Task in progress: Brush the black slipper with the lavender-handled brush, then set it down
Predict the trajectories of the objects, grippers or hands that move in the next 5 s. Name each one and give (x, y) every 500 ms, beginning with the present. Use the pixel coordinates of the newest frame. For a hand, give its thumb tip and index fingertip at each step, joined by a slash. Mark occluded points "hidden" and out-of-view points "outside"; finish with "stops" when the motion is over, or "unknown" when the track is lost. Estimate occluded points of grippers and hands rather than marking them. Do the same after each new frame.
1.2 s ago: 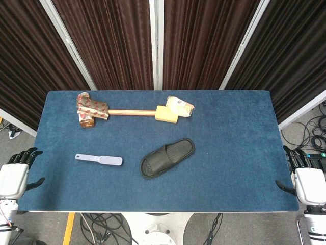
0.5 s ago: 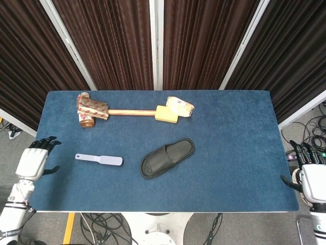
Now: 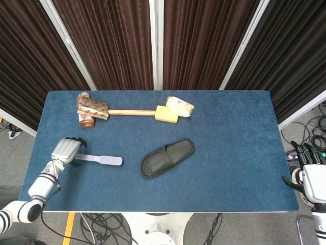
lavender-handled brush: (100, 159) (100, 159) (100, 159) (100, 159) (100, 160) (101, 158) (106, 153) (116, 148) (131, 155) (144, 164) (147, 165)
left hand: (80, 164)/(87, 146) (89, 167)/(92, 153) (92, 170)/(96, 154) (92, 170)/(95, 155) (92, 167)/(95, 155) (92, 163)/(96, 153) (98, 158)/(101, 149) (110, 155)/(112, 146) (123, 159)/(127, 150) (133, 163)/(139, 155) (137, 162)/(143, 154)
right hand: (282, 177)/(291, 141) (283, 177)/(292, 142) (282, 177)/(291, 143) (283, 178)/(293, 144) (284, 179)/(295, 144) (284, 179)/(296, 145) (283, 179)/(295, 145) (268, 176)/(272, 142) (229, 168)/(218, 137) (198, 161)/(178, 136) (189, 160)/(172, 140)

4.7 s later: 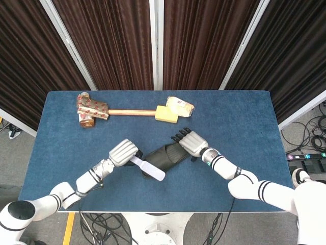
lavender-handled brush: (146, 166) (148, 163) (144, 160) (139, 156) (147, 161) (143, 150) (150, 159) (144, 150) (129, 149) (123, 151) (122, 151)
left hand: (135, 163)/(142, 155) (138, 161)/(143, 153) (134, 157)/(140, 149) (128, 152)/(133, 143) (138, 154)/(143, 145) (131, 147)/(136, 139) (139, 154)/(144, 145) (131, 146)/(136, 137) (116, 146)/(120, 134) (113, 149)/(114, 124) (114, 149)/(108, 121)
right hand: (192, 160)/(171, 137) (187, 160)/(173, 141) (189, 161)/(174, 142) (188, 161)/(173, 142) (188, 161)/(173, 142) (188, 161)/(173, 143) (188, 162)/(173, 143) (188, 162)/(173, 143) (191, 159)/(173, 136) (204, 150)/(189, 125) (225, 149)/(213, 120)

